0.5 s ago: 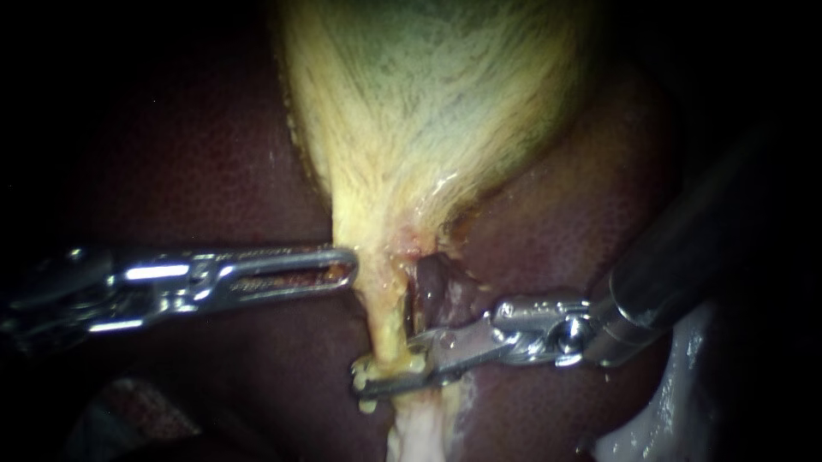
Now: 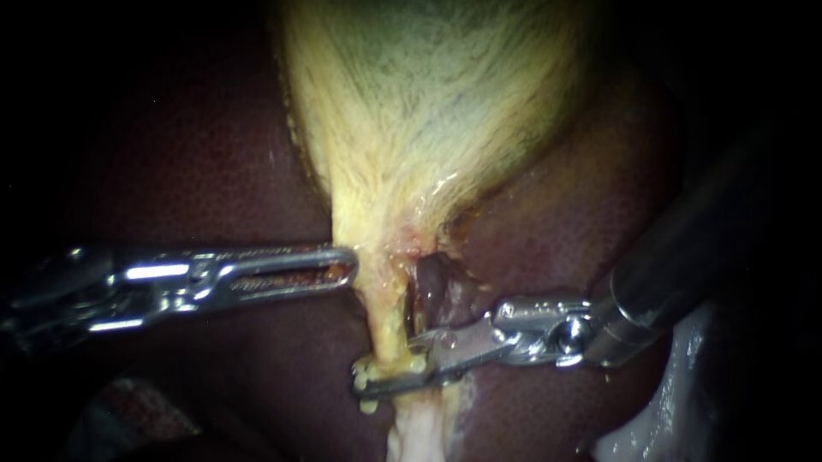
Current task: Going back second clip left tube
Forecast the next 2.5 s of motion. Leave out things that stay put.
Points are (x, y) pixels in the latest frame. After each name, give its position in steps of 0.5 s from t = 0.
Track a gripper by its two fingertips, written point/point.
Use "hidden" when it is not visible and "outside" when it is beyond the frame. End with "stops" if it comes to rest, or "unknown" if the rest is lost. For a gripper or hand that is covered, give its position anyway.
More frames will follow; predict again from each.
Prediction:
pale plastic surgical clip: (387, 376) (402, 367) (401, 365) stops
right gripper: (356, 371)/(358, 395) (369, 336)/(375, 396) (394, 321)/(403, 391) (423, 313)/(432, 384) (454, 299)/(464, 373) (494, 270)/(506, 348)

